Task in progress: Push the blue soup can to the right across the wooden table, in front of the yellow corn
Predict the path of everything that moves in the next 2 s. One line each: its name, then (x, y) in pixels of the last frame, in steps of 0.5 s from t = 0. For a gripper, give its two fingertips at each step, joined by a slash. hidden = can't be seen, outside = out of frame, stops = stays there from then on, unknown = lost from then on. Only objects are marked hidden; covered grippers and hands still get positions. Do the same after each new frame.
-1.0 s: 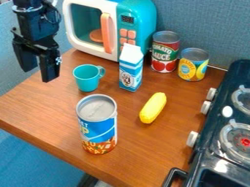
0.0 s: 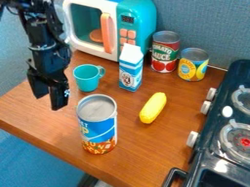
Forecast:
blue soup can: (98, 124) (100, 124) (126, 134) (141, 137) (144, 138)
black robot gripper: (42, 96)/(59, 108) (54, 105)/(70, 115) (83, 114)/(101, 124) (98, 119)/(117, 128) (83, 92)/(104, 100)

